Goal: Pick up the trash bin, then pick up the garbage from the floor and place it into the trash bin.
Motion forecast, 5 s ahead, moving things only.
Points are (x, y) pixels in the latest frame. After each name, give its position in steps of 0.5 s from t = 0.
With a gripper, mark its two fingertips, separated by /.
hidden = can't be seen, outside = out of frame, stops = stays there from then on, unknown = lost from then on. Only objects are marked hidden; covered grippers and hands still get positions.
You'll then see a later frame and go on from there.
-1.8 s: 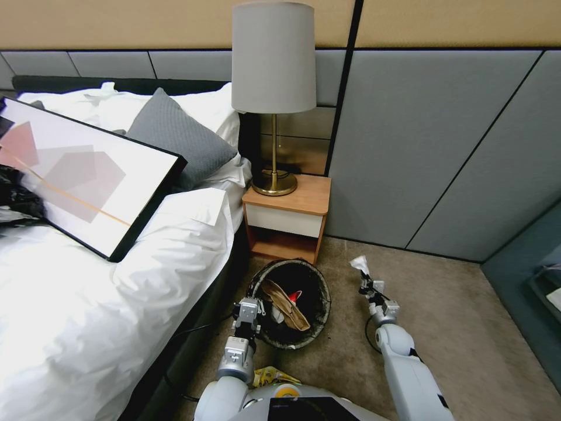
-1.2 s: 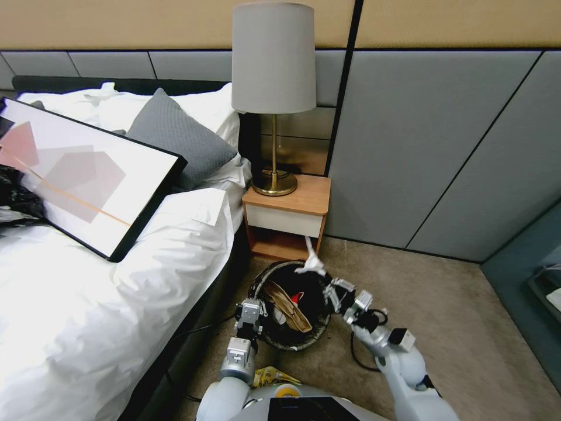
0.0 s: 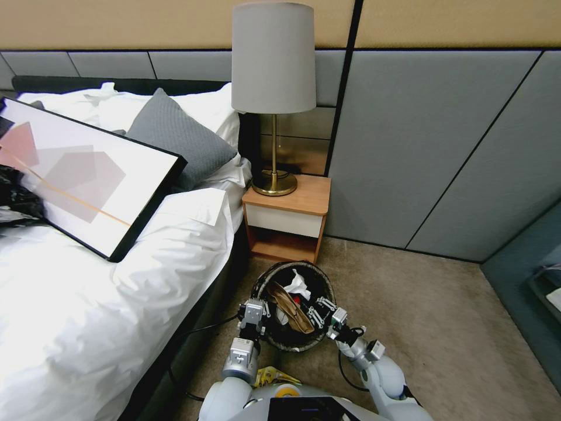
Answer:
crumpled white tissue: (298, 286) (302, 290) (302, 293) (300, 296) (299, 298) (298, 298) (297, 297) (298, 297) (301, 300) (305, 302) (306, 303)
red and white wrapper: hidden hidden hidden hidden hidden hidden hidden hidden (342, 327) (358, 335) (358, 335)
robot's right gripper: (302, 289)/(297, 294) (311, 280)/(295, 297) (314, 279)/(294, 302) (320, 276)/(299, 298) (352, 262)/(322, 275) (384, 275)/(350, 276) (382, 271)/(349, 273) (381, 269)/(347, 271) stops

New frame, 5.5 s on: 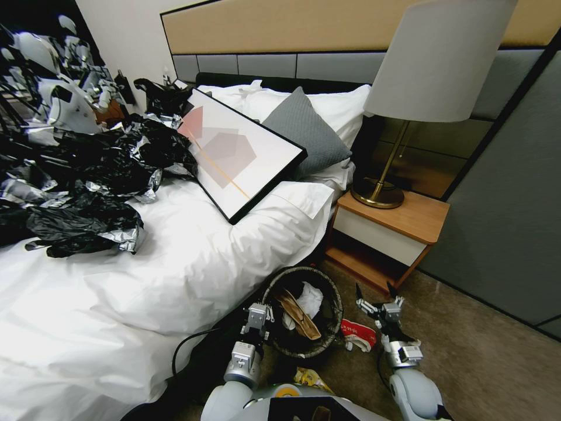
red and white wrapper: (358, 335) (358, 335) (358, 335) (358, 335) (358, 335) (358, 336) (358, 336) (365, 319) (371, 276) (363, 241) (339, 259)
robot's right gripper: (385, 284)/(356, 287) (374, 316)/(352, 326) (367, 326)/(350, 342) (366, 324)/(353, 344) (365, 330)/(353, 348) (359, 336)/(354, 343) (357, 339)/(357, 339) (363, 324)/(363, 324) (381, 274)/(381, 274) (357, 242)/(357, 242) (295, 281)/(295, 281)

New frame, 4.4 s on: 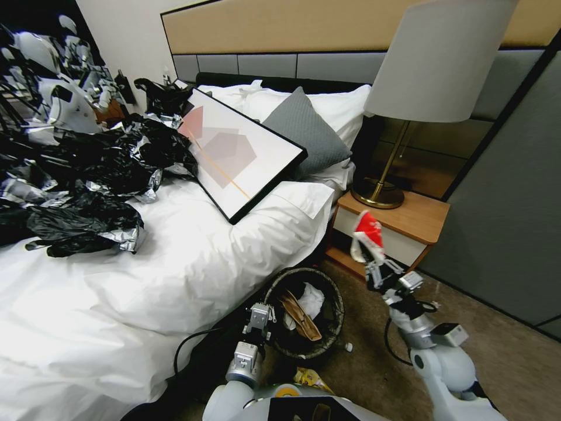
red and white wrapper: (367, 237) (344, 255) (320, 274) (302, 290) (304, 295) (307, 301) stops
clear plastic bottle with green label: (329, 334) hidden hidden hidden hidden hidden (329, 334) (329, 334) (327, 326) (325, 316) hidden
robot's right gripper: (364, 243)/(364, 243) (301, 274)/(301, 274) (292, 291)/(292, 291) (301, 291)/(296, 296) (307, 286)/(290, 305) (312, 282)/(289, 307) (326, 262)/(298, 286) (391, 244)/(350, 250) (390, 259)/(352, 263) (389, 257)/(352, 261) (392, 255)/(354, 259)

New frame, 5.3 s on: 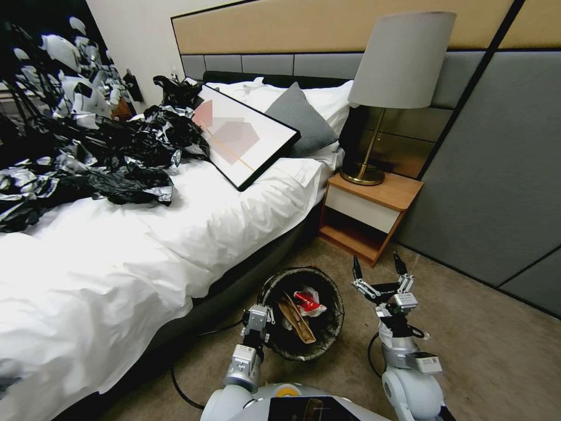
round black trash bin: (302, 314) (302, 313) (302, 311) (300, 309) (294, 305) (290, 302) (285, 301) stops
crumpled white tissue: (306, 303) (306, 302) (306, 301) (304, 298) (300, 294) (297, 292) stops
red and white wrapper: (309, 303) (309, 302) (309, 300) (307, 298) (302, 293) (297, 291) (293, 289) stops
robot's left gripper: (272, 292)/(272, 292) (271, 291)/(272, 291) (271, 291)/(271, 291) (267, 287)/(267, 287) (260, 285)/(261, 285) (256, 282)/(256, 282) (251, 281)/(251, 281) stops
robot's right gripper: (392, 253)/(354, 257) (392, 253)/(353, 258) (392, 253)/(353, 258) (386, 246)/(352, 254) (367, 252)/(340, 263) (357, 262)/(338, 278) (349, 274)/(335, 292) (335, 280)/(323, 299) (328, 285)/(317, 302) (331, 289)/(319, 304) (329, 292)/(320, 302)

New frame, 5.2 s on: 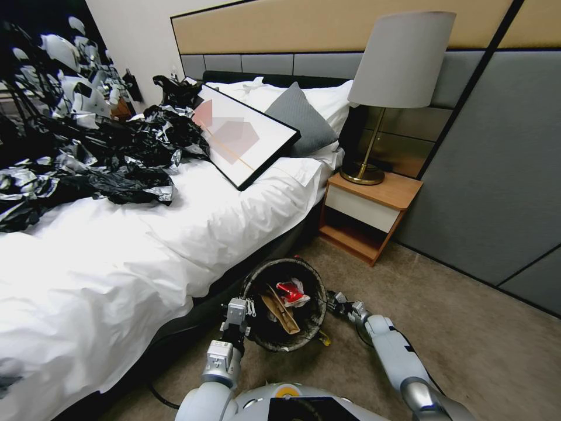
clear plastic bottle with green label: (320, 292) (320, 294) (322, 292) (337, 255) (346, 220) (325, 239) (304, 258) (288, 274) (291, 279) (297, 290) (302, 305)
robot's right gripper: (327, 293)/(321, 299) (326, 296)/(323, 299) (327, 293)/(324, 296) (342, 261)/(337, 263) (351, 230)/(346, 233) (309, 251)/(304, 256) (290, 278)/(285, 283) (296, 279)/(291, 284) (299, 287)/(296, 290) (303, 284)/(290, 301) (305, 278)/(285, 308)

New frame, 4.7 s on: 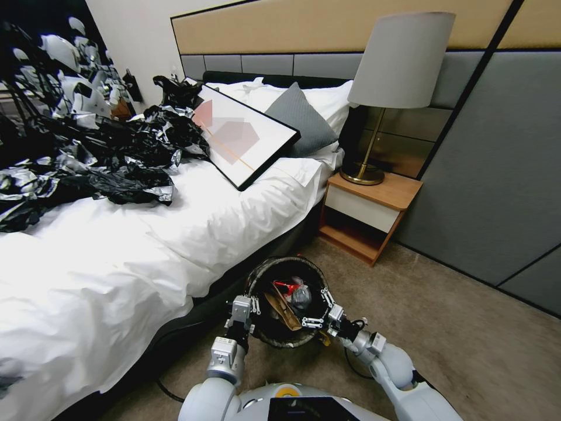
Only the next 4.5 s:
round black trash bin: (288, 302) (288, 303) (288, 303) (281, 299) (278, 298) stops
crumpled white tissue: (294, 292) (295, 293) (295, 293) (288, 289) stops
red and white wrapper: (290, 290) (292, 291) (290, 291) (283, 287) stops
clear plastic bottle with green label: (301, 296) (303, 310) (306, 317) (299, 311) (296, 310) stops
robot's left gripper: (256, 283)/(256, 283) (257, 284)/(257, 284) (254, 283)/(254, 283) (247, 281)/(247, 281) stops
robot's right gripper: (305, 283)/(288, 306) (305, 268)/(284, 299) (346, 220)/(312, 245) (398, 230)/(357, 239) (397, 259)/(360, 262) (390, 258)/(355, 263) (358, 272)/(333, 284) (341, 305)/(326, 324) (330, 319)/(320, 341) (322, 318)/(311, 338)

